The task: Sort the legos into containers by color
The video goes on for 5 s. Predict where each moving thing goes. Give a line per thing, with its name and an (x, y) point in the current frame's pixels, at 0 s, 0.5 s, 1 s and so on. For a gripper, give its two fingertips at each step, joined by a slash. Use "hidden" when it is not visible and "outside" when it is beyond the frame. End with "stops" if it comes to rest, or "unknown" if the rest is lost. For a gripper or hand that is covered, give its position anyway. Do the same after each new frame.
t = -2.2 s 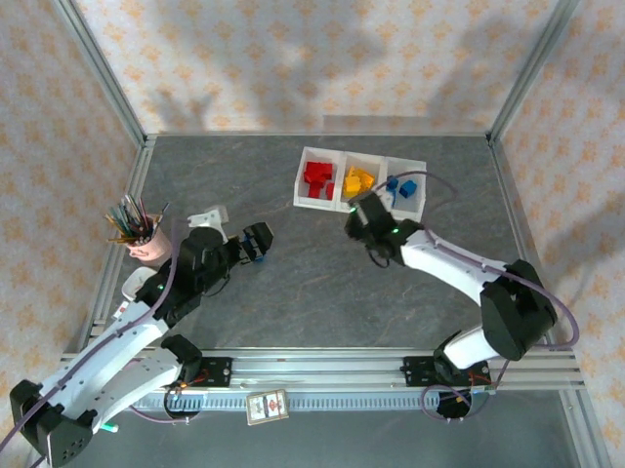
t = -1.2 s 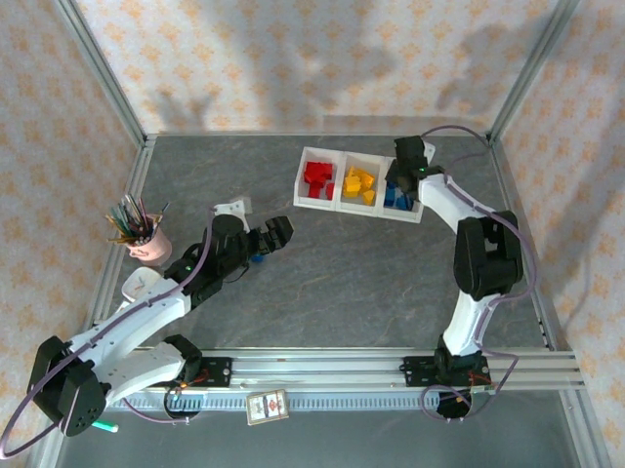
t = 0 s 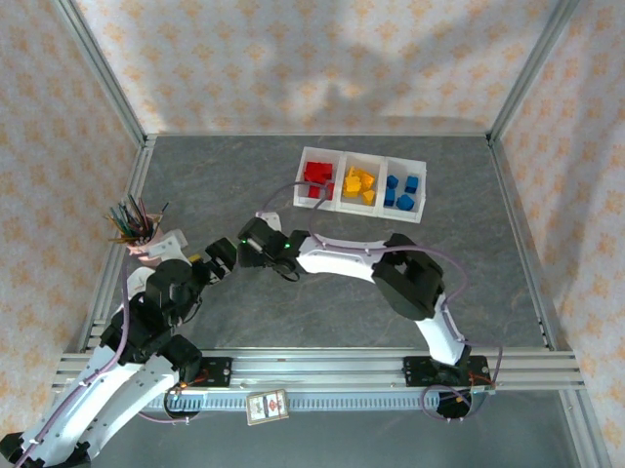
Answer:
robot's left gripper: (199, 257)/(227, 242) (193, 259)/(221, 243) (194, 259)/(222, 243) (201, 257)/(229, 241) (241, 242)/(268, 232) (269, 237)/(297, 230) (278, 232)/(306, 227) (271, 224)/(299, 219) (238, 239)/(266, 230) (213, 251)/(242, 237) (204, 254)/(233, 239)
robot's right gripper: (246, 252)/(275, 249) (242, 251)/(264, 247) (251, 251)/(261, 249) (276, 254)/(287, 253) (346, 220)/(357, 223) (401, 182)/(412, 188) (398, 173)/(412, 179) (376, 184)/(398, 190) (331, 220)/(358, 221) (271, 253)/(296, 241) (248, 249)/(271, 233)

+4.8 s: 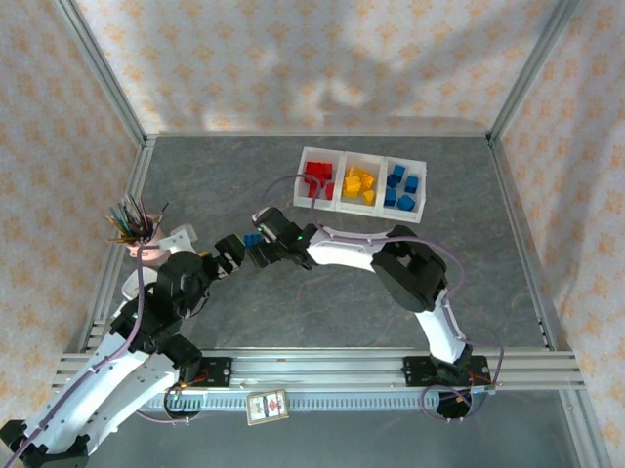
long blue lego brick: (253, 241) hidden hidden hidden hidden hidden (380, 396) hidden hidden hidden hidden
robot's left gripper: (206, 254)/(235, 239) (203, 255)/(232, 240) (203, 255)/(232, 240) (203, 255)/(232, 240) (209, 254)/(239, 240) (251, 240)/(280, 231) (285, 230)/(314, 225) (285, 227)/(313, 222) (275, 223)/(305, 219) (226, 206)/(257, 195) (177, 217)/(211, 204)
robot's right gripper: (256, 252)/(279, 237) (246, 249)/(267, 233) (247, 240)/(263, 230) (251, 238)/(263, 230) (281, 253)/(293, 247) (350, 208)/(364, 209) (401, 178)/(411, 183) (391, 188)/(407, 194) (407, 178)/(432, 190) (442, 190)/(472, 211) (450, 211)/(479, 232)

